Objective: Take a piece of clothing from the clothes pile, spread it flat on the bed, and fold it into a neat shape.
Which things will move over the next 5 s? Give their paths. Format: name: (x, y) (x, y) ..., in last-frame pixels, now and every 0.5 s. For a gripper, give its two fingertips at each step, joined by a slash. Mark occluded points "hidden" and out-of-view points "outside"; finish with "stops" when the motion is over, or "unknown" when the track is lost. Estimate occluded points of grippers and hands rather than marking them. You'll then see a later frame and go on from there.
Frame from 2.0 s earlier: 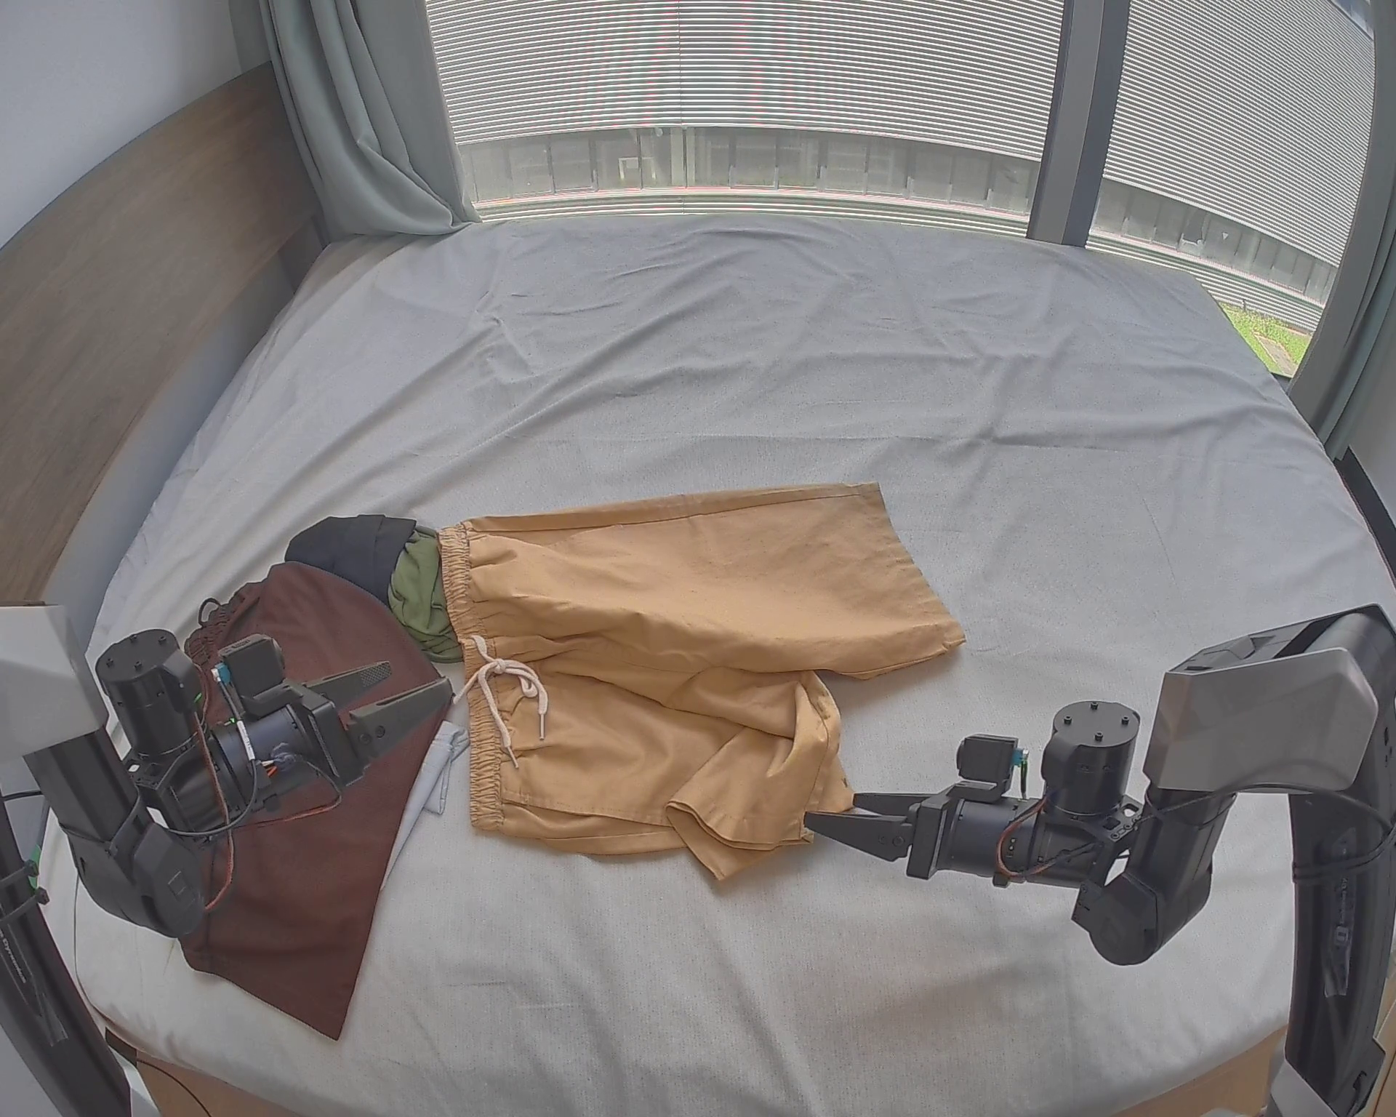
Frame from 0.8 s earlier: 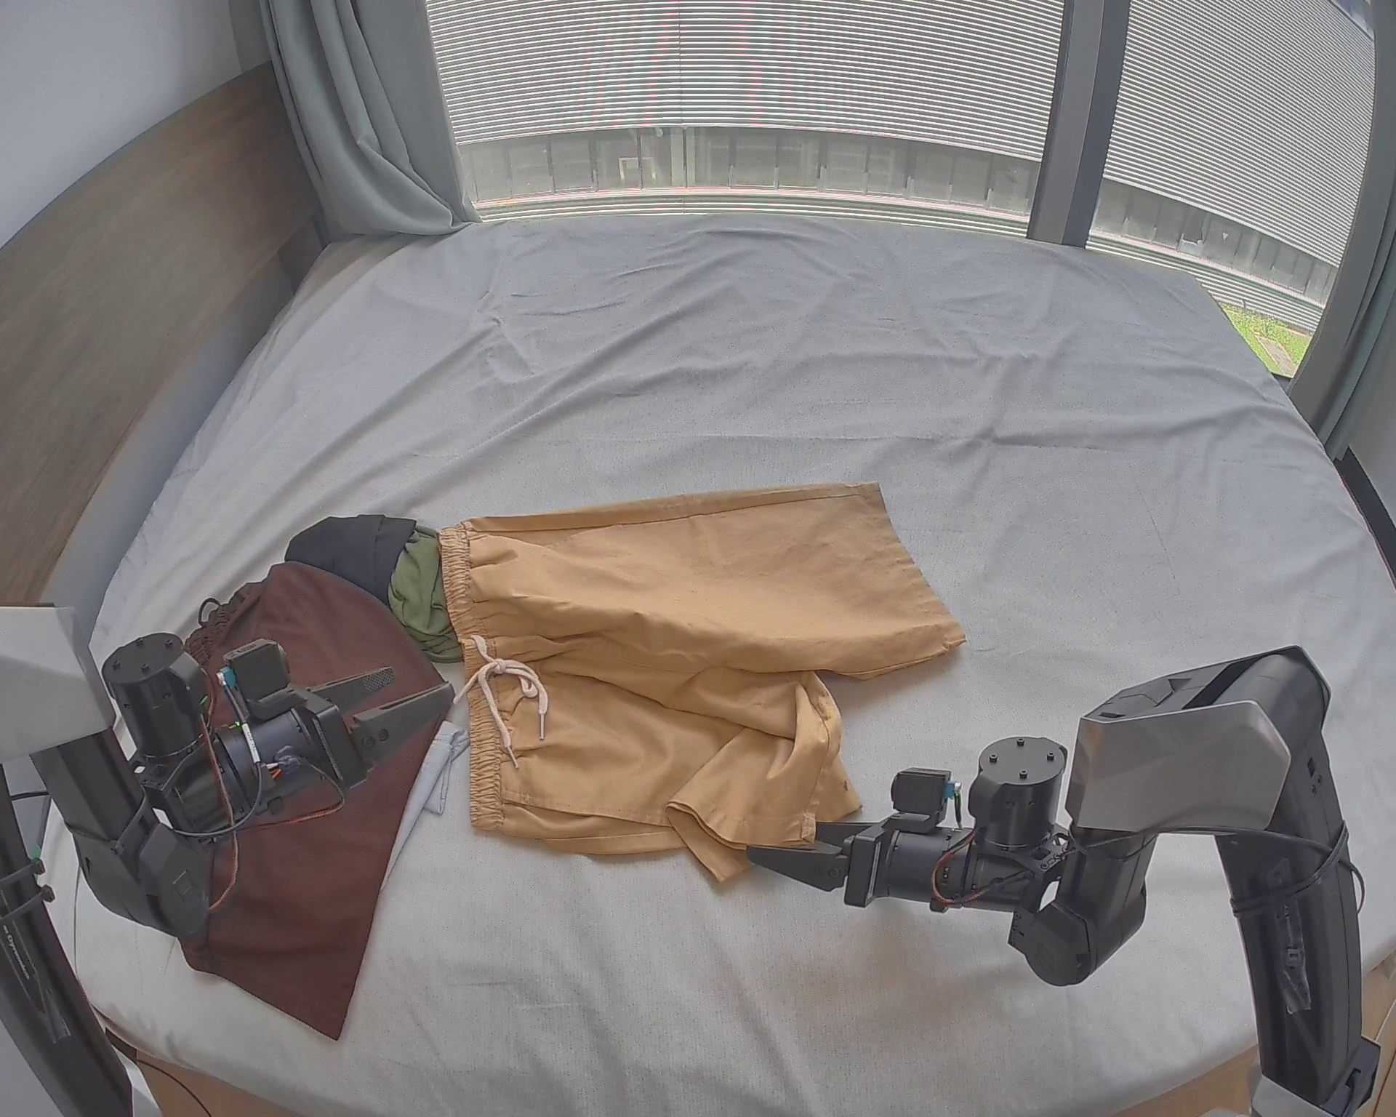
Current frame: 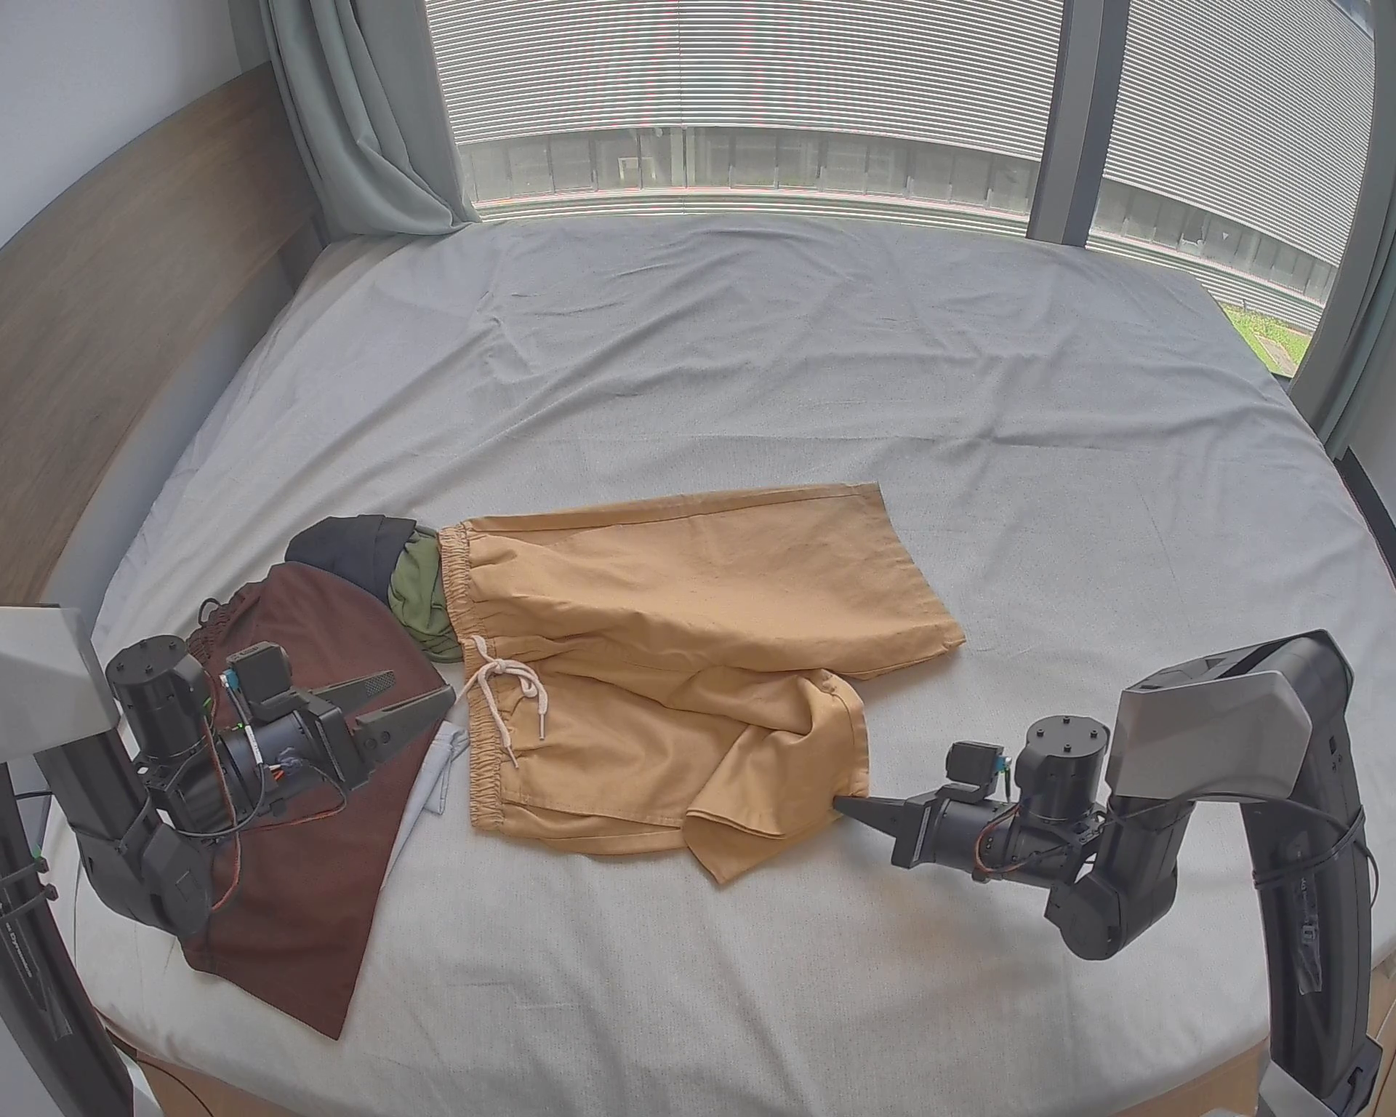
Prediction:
robot's right gripper: (837, 797)/(839, 796) (943, 715)/(945, 715) (975, 676)/(977, 676) (928, 732)/(978, 714) (888, 742)/(937, 716) (915, 710)/(918, 709) (965, 631)/(967, 631) (930, 630)/(943, 627) (925, 693)/(981, 685) (914, 743)/(960, 765) (904, 768)/(943, 809)

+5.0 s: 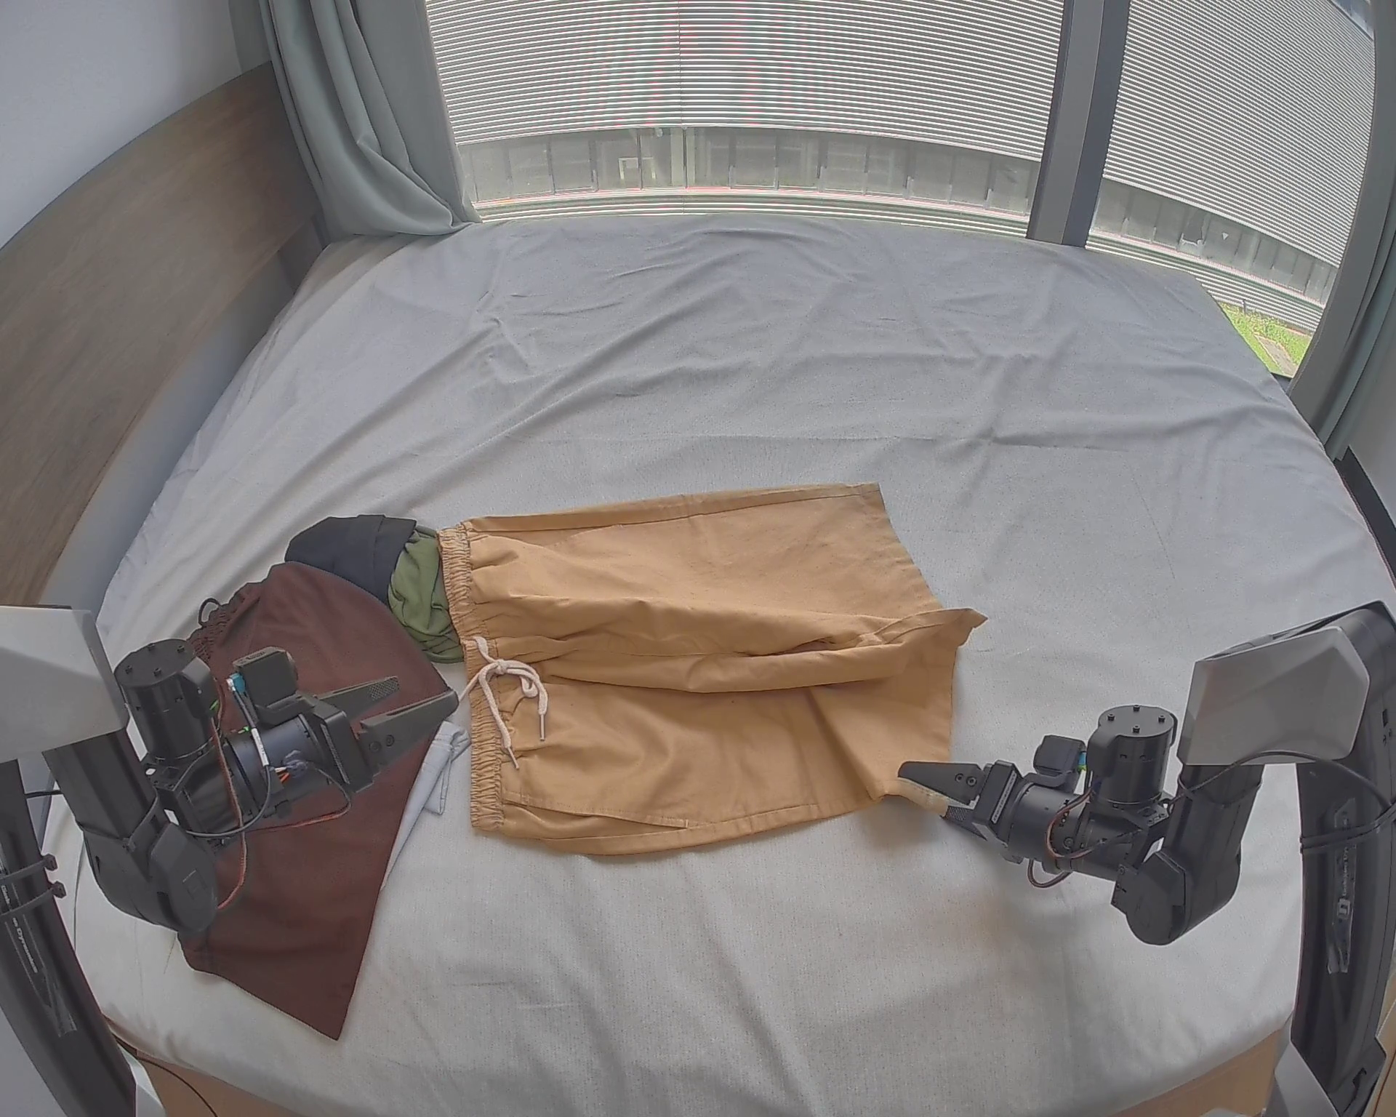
robot's left gripper: (397, 685)/(453, 701) (398, 688)/(453, 704) (405, 712)/(460, 726) (413, 738)/(470, 755) (414, 739)/(470, 757) (410, 737)/(467, 754) (410, 737)/(467, 754) (413, 746)/(470, 762) (440, 796)/(494, 811) (470, 817)/(523, 830) (484, 816)/(536, 829)
robot's right gripper: (904, 768)/(943, 809) (905, 778)/(919, 796) (916, 784)/(918, 786) (912, 794)/(937, 809) (908, 758)/(949, 793) (923, 751)/(960, 792) (910, 742)/(942, 793) (924, 761)/(925, 764) stops

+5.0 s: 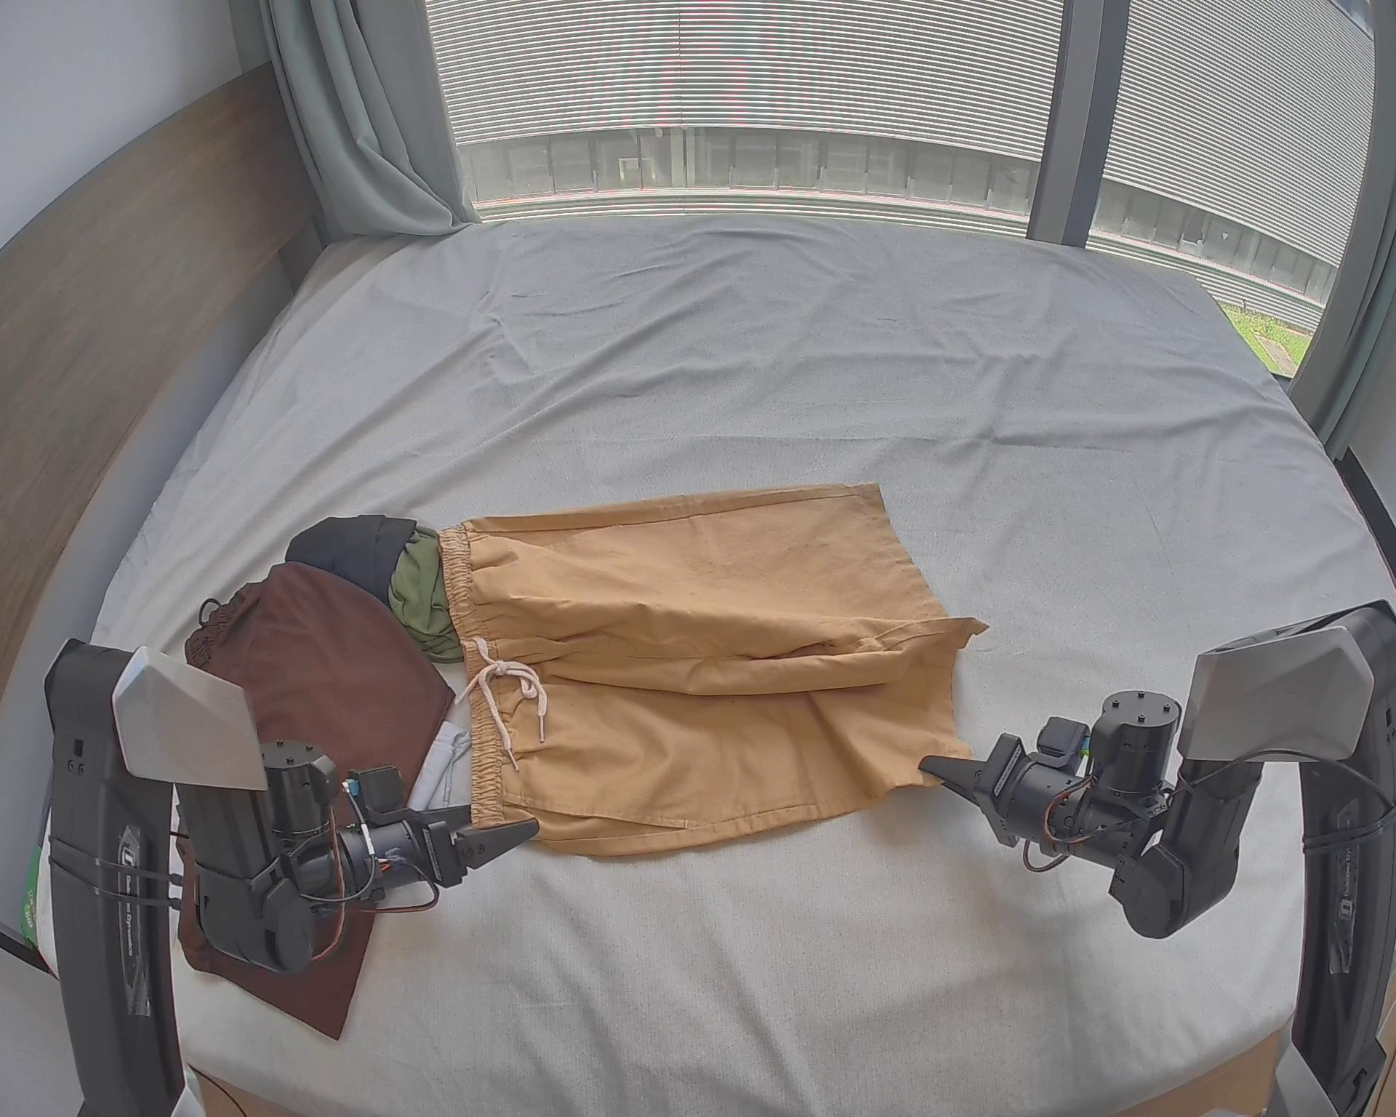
tan drawstring shorts: (698, 670) (705, 674) (711, 688) (717, 702) (724, 714) (729, 722) stops
robot's left gripper: (484, 816)/(536, 829) (508, 822)/(512, 823) (463, 825)/(466, 826) (448, 840)/(451, 841) (449, 854)/(452, 855) (438, 857)/(487, 871) (460, 856)/(509, 872) (490, 866)/(505, 871) (496, 872)/(500, 874) (494, 872)/(498, 873) (480, 893)/(484, 894)
robot's right gripper: (924, 759)/(926, 762) (942, 777)/(944, 779) (981, 820)/(984, 821) (1000, 874)/(1003, 873) (1003, 888)/(1006, 887) (975, 893)/(1027, 878) (976, 889)/(1029, 874) (975, 885)/(1027, 870) (971, 890)/(1021, 874) (990, 887)/(999, 884) (994, 903)/(997, 902)

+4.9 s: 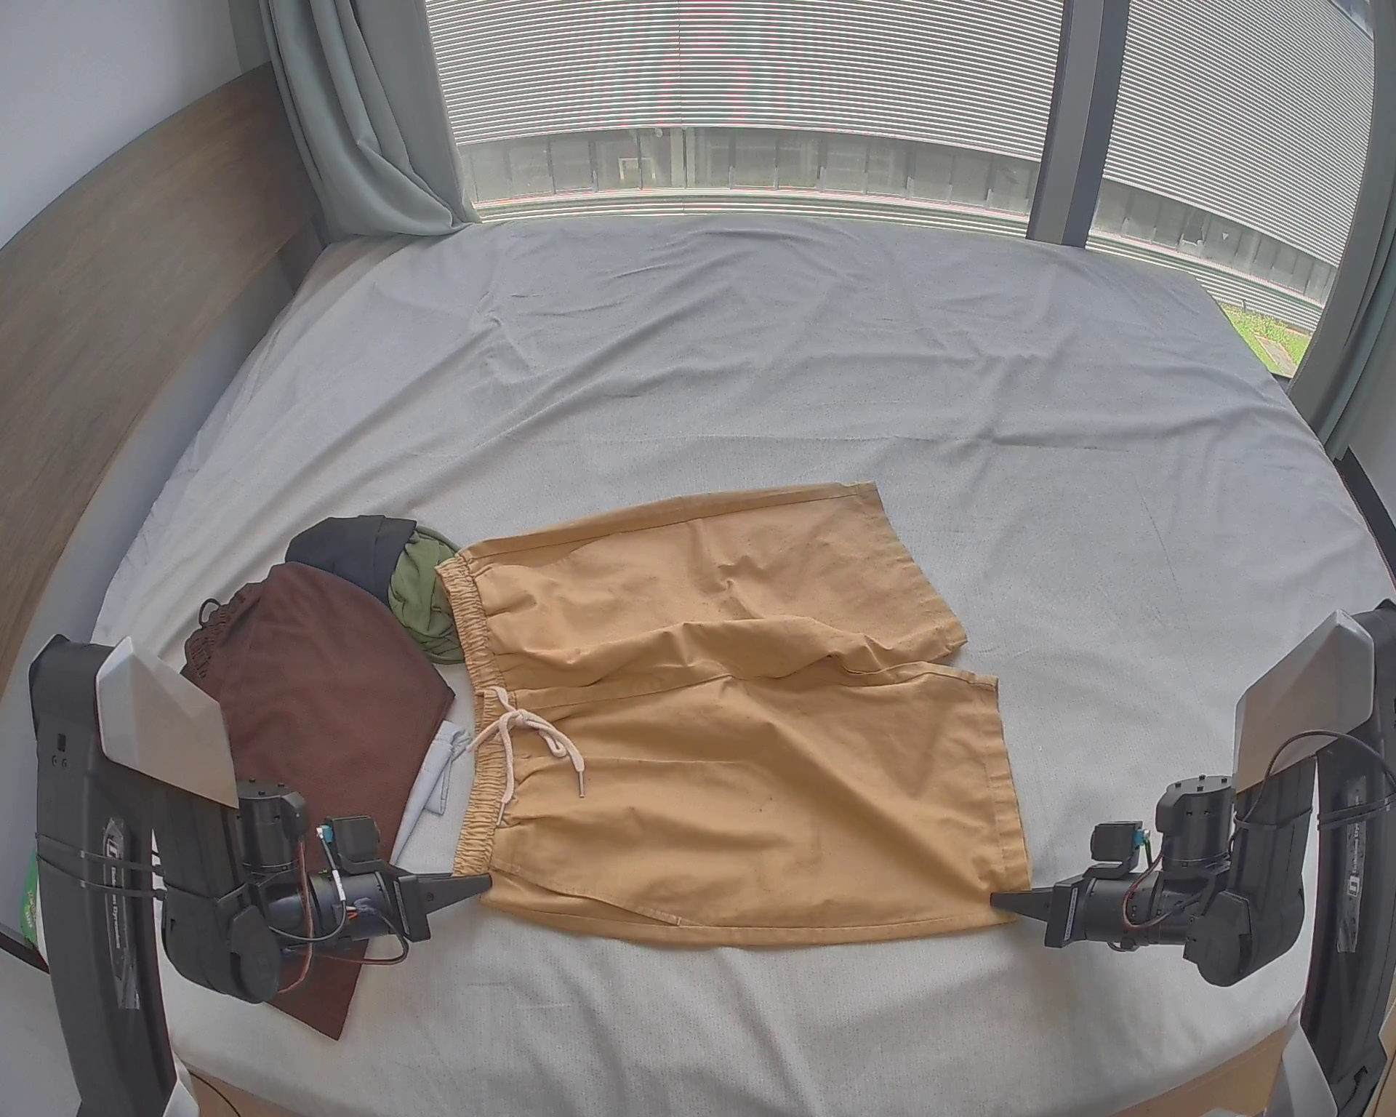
tan drawstring shorts: (729, 726) (729, 752) (730, 763) (731, 770) (726, 731) (725, 713) (724, 698) (724, 683) (722, 669) (721, 656) (721, 644)
robot's left gripper: (484, 882)/(488, 884) (463, 915)/(467, 917) (455, 959)/(459, 962) (457, 937)/(461, 940) (453, 855)/(456, 856) (448, 810)/(452, 811) (441, 783)/(444, 784) (430, 766)/(433, 766) (425, 757)/(428, 757) (420, 737)/(423, 737) (422, 711)/(425, 710)
robot's right gripper: (994, 895)/(997, 895) (1003, 929)/(1006, 927) (1007, 951)/(1009, 949) (1006, 916)/(1009, 914) (1004, 823)/(1006, 822) (1010, 760)/(1012, 760) (1014, 737)/(1015, 736) (1020, 710)/(1021, 710) (1031, 644)/(1033, 644) (1024, 555)/(1025, 556) (990, 484)/(991, 486)

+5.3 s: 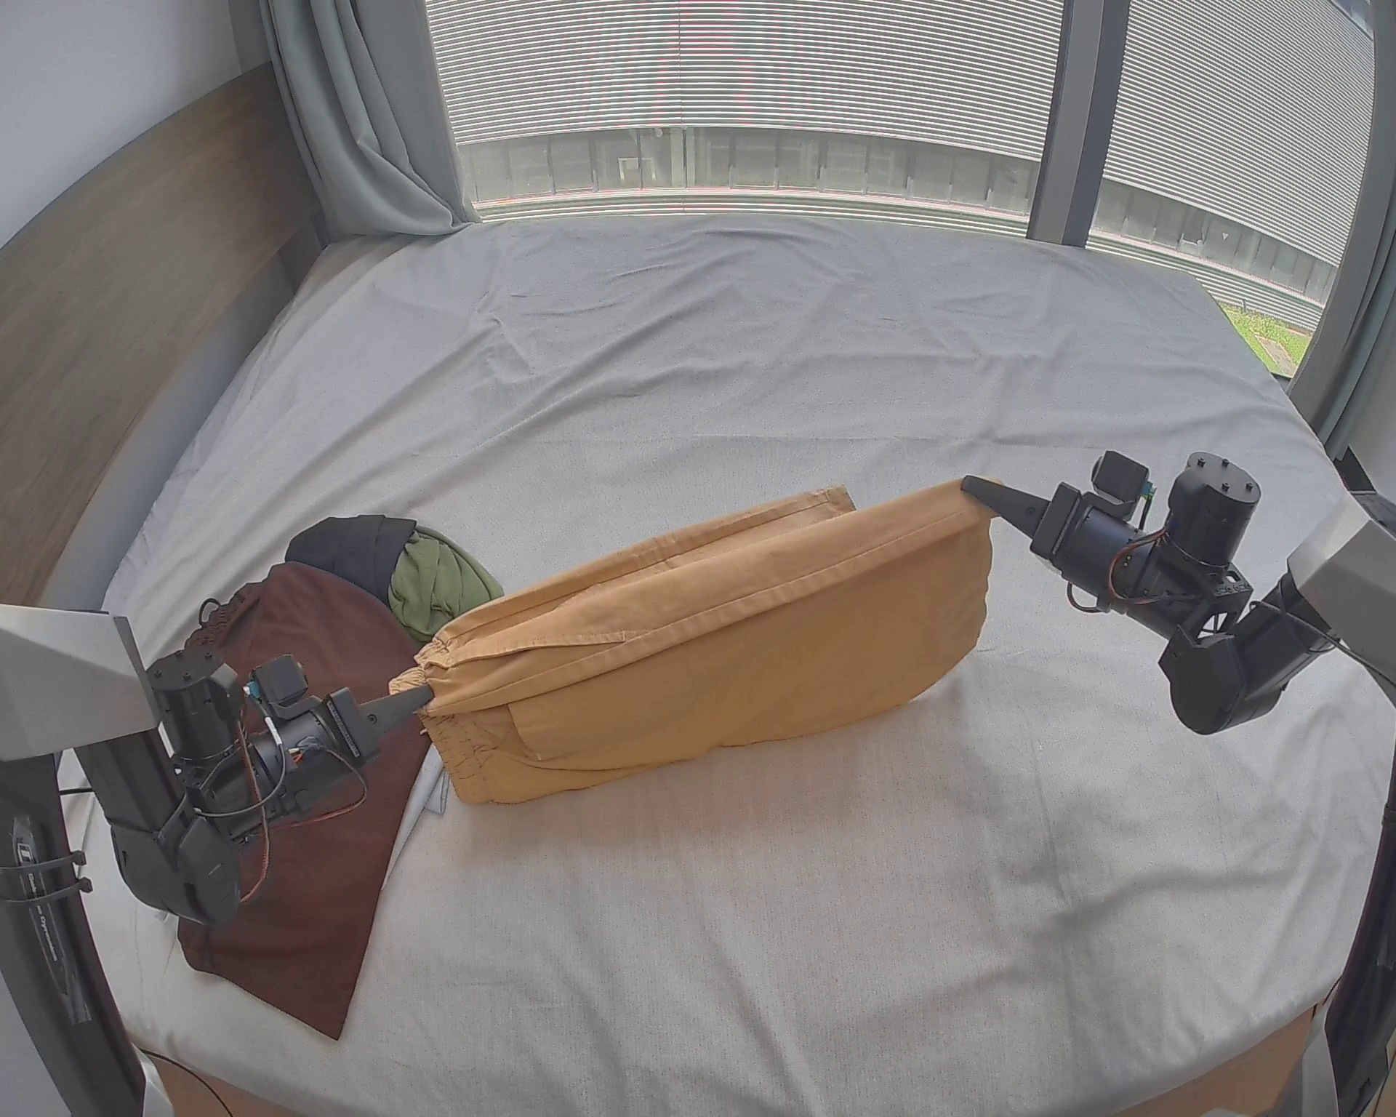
robot's left gripper: (425, 696)/(428, 694) (437, 673)/(441, 670) (439, 668)/(442, 665) (440, 666)/(443, 662) (434, 671)/(447, 656) (402, 664)/(437, 615) (401, 660)/(435, 610) (402, 650)/(437, 599) (408, 649)/(455, 612) (412, 654)/(464, 621) (420, 667)/(474, 639)
robot's right gripper: (968, 480)/(970, 482) (932, 457)/(934, 459) (910, 456)/(911, 458) (897, 458)/(899, 459) (877, 441)/(895, 455) (854, 442)/(893, 469) (853, 476)/(896, 504) (888, 523)/(928, 553) (901, 569)/(940, 604) (897, 606)/(939, 641) (890, 658)/(938, 689)

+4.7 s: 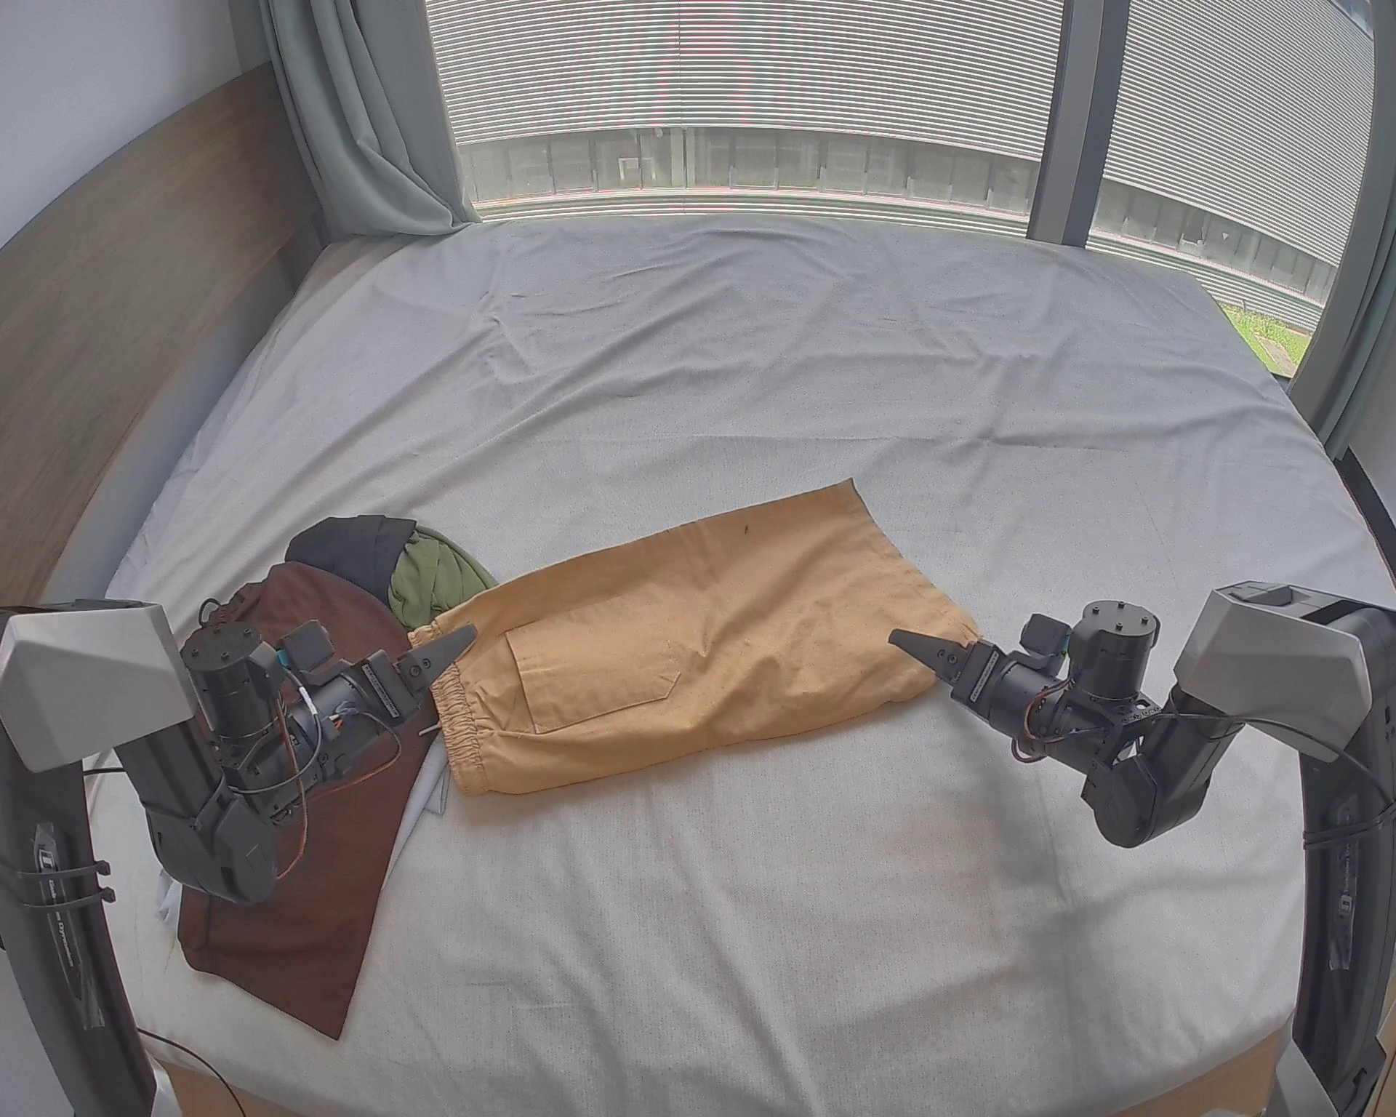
tan drawstring shorts: (698, 641) (698, 641) (698, 641) (698, 641) (698, 641) (716, 669) (739, 703) (766, 742) (788, 771) stops
robot's right gripper: (895, 633)/(940, 666) (880, 654)/(929, 686) (814, 649)/(860, 686) (796, 648)/(839, 689) (817, 676)/(820, 678) (829, 687)/(832, 690) (853, 743)/(857, 745) (891, 818)/(894, 820) (907, 860)/(911, 862) (875, 878)/(940, 895) (853, 910)/(914, 909)

